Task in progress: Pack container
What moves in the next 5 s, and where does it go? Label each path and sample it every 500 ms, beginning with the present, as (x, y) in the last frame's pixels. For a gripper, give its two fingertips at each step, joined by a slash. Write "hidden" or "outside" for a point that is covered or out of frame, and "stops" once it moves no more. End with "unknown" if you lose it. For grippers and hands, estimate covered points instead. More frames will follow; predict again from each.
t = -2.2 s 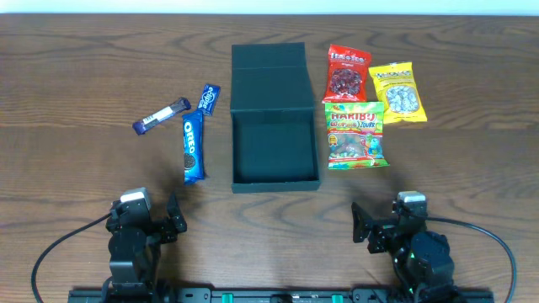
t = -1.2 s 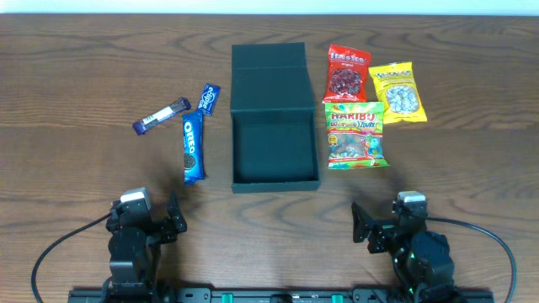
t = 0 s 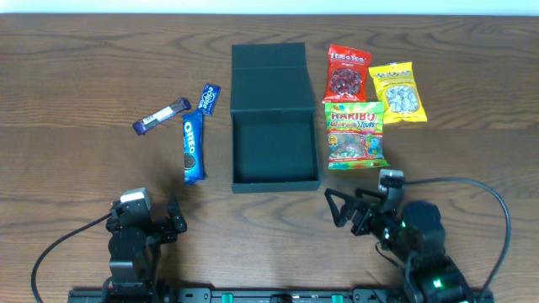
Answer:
green Haribo candy bag: (355, 136) (355, 136) (356, 135) (356, 132) (358, 139) (291, 144) (274, 144) (272, 143) (272, 152) stops
right gripper: (327, 190)/(359, 190) (334, 141)/(371, 143) (336, 138)/(367, 139) (344, 139)/(360, 139) (353, 154)/(369, 154) (295, 150)/(307, 145) (277, 146)/(285, 139) (272, 144)/(276, 135) (271, 157)/(275, 141) (272, 162)/(278, 145) (272, 159)/(279, 150)

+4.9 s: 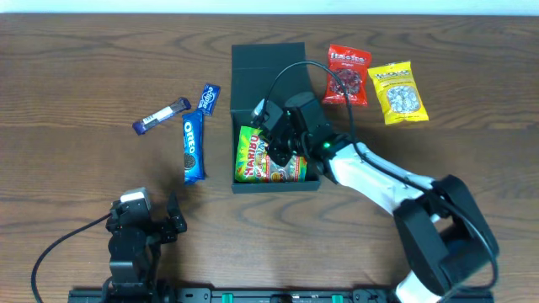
left gripper: (174, 194)/(152, 199) (174, 194)/(152, 199) (174, 194)/(152, 199) (174, 194)/(152, 199) (179, 188)/(153, 193) (190, 157)/(157, 163) (197, 135)/(167, 136) (206, 137)/(176, 138) (205, 141)/(180, 141) (202, 146)/(184, 145) (204, 136)/(187, 133)
right gripper: (274, 158)/(281, 148) (268, 162)/(274, 154) (273, 154)/(280, 145) (284, 140)/(293, 130) (306, 165)/(324, 151) (302, 156)/(323, 142) (307, 154)/(327, 141) (309, 152)/(330, 138) (313, 149)/(335, 135) (317, 146)/(340, 131) (348, 128)/(379, 120)

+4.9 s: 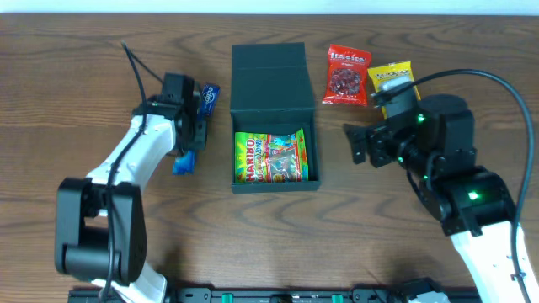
blue Oreo pack: (189, 138) (218, 136) (246, 135) (275, 133) stops
yellow Hacks candy bag: (398, 93) (398, 93) (398, 93) (398, 93) (398, 93) (398, 93) (397, 91) (389, 85) (381, 79) (322, 124) (295, 147)
left gripper: (199, 136)/(181, 134) (223, 140)/(211, 131) (247, 144)/(241, 129) (271, 148)/(271, 126) (270, 133)/(253, 115) (251, 122)/(228, 110) (234, 115)/(206, 108) (223, 125)/(190, 121) (212, 136)/(175, 133) (206, 140)/(168, 138) (203, 141)/(165, 140)
right gripper: (346, 129)/(376, 120) (355, 126)/(387, 120) (365, 124)/(398, 120) (374, 121)/(408, 120) (372, 116)/(405, 113) (376, 108)/(407, 107) (378, 100)/(406, 100) (374, 96)/(395, 97) (370, 93)/(385, 94) (311, 132)/(325, 133) (285, 145)/(299, 146)

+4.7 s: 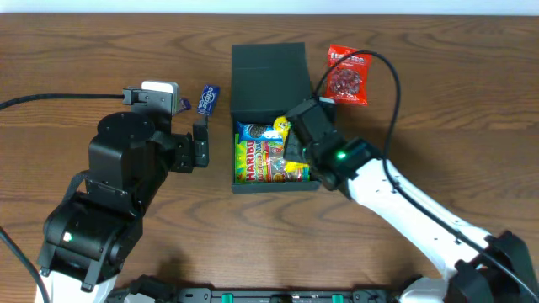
yellow Hacks candy bag: (299, 142) (293, 149) stops
right gripper: (287, 148)/(302, 149) (284, 143)/(298, 144) (280, 147)/(294, 147) (281, 151)/(294, 151) (283, 161)/(296, 160) (284, 161)/(297, 160) (281, 145)/(294, 145) (279, 142)/(291, 141) (276, 143)/(289, 142) (274, 144)/(287, 143) (284, 130)/(300, 130)

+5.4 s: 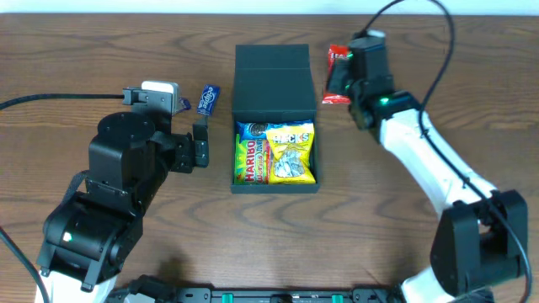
red Hacks candy bag: (347, 75) (348, 75) (351, 74) (347, 78) (305, 102) (266, 128) (256, 152) stops
left gripper: (203, 141)/(165, 140) (203, 141)/(165, 140) (203, 141)/(165, 140) (203, 141)/(165, 140) (201, 140)/(164, 139) (200, 140)/(163, 138) (200, 140)/(163, 138) (200, 140)/(163, 138) (200, 139)/(162, 137) (200, 130)/(163, 128) (208, 105)/(177, 105)
right gripper: (329, 81)/(355, 84) (334, 74)/(362, 78) (334, 89)/(358, 89) (330, 92)/(346, 92) (294, 116)/(309, 116) (258, 140)/(273, 139) (242, 150)/(259, 149) (248, 144)/(261, 142) (253, 148)/(266, 145) (282, 111)/(303, 111) (322, 86)/(349, 87)

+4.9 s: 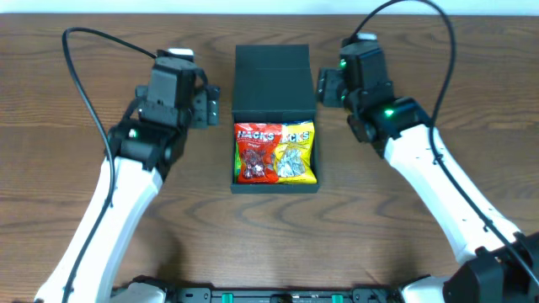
dark blue chocolate bar: hidden (162, 116) (162, 116) (162, 116) (162, 116) (163, 117) (163, 109) (162, 95) hidden hidden (269, 128)
left gripper: (215, 107)/(183, 104) (179, 99)/(153, 107) (176, 109)/(152, 106) (175, 122)/(156, 108) (172, 127)/(159, 111) (168, 124)/(160, 113) (168, 113)/(159, 105) (192, 106)/(183, 98) (248, 122)/(241, 113) (264, 131)/(261, 120) (260, 125)/(252, 109)
right gripper: (320, 88)/(347, 88) (330, 80)/(358, 83) (330, 78)/(360, 82) (328, 78)/(360, 82) (328, 77)/(360, 82) (328, 77)/(360, 82) (330, 77)/(364, 81) (339, 75)/(374, 79) (351, 73)/(387, 78) (359, 72)/(394, 77) (359, 72)/(394, 77)

